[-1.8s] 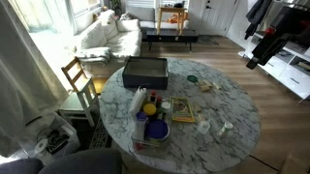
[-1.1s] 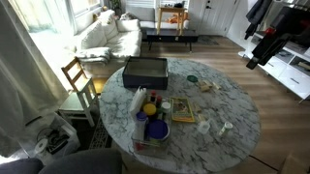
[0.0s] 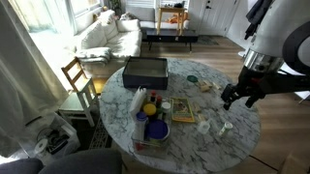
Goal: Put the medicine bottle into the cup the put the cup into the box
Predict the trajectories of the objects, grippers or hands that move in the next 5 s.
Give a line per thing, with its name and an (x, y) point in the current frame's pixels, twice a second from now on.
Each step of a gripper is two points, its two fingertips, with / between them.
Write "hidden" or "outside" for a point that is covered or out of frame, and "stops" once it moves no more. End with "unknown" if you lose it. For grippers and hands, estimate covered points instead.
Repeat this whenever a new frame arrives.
small medicine bottle with white cap: (225, 129) (225, 129) (225, 129) (225, 129) (225, 129) (222, 126) (217, 120) (212, 118) (208, 121) (205, 126) (205, 125)
gripper: (247, 106)/(227, 109) (247, 115)/(226, 116) (244, 126)/(223, 124) (239, 130)/(220, 125) (231, 130)/(222, 127) (229, 128)/(221, 125) (227, 119)/(219, 116) (220, 119)/(212, 117) (215, 121)/(208, 119) (215, 121)/(203, 119) (222, 116)/(204, 110)

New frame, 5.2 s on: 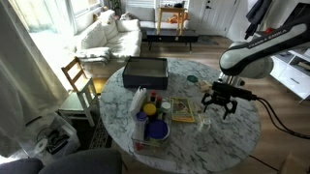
small medicine bottle with white cap: (205, 125) (205, 125) (205, 125) (201, 122) (199, 118) (195, 108) (186, 96) (178, 92) (171, 93) (168, 94) (167, 97)
translucent plastic cup: (204, 127) (204, 127) (204, 127) (201, 124) (199, 120) (194, 110) (185, 100) (177, 95) (171, 96) (168, 98) (167, 100)
gripper: (223, 119)/(205, 113) (215, 125)/(203, 120) (208, 124)/(202, 121) (206, 122)/(203, 121) (204, 118)/(201, 116) (200, 110)/(196, 108) (191, 98)/(188, 96) (184, 96)/(181, 94) (178, 97)/(176, 95) (175, 98)/(173, 96) (175, 101)/(173, 99)

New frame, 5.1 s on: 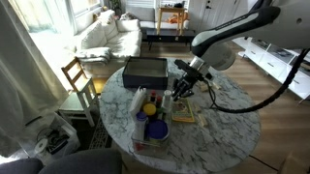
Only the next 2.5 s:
gripper: (175, 101)/(173, 99) (178, 101)/(171, 95) (187, 90)/(176, 80) (203, 76)/(187, 65) (214, 67)/(196, 56) unknown

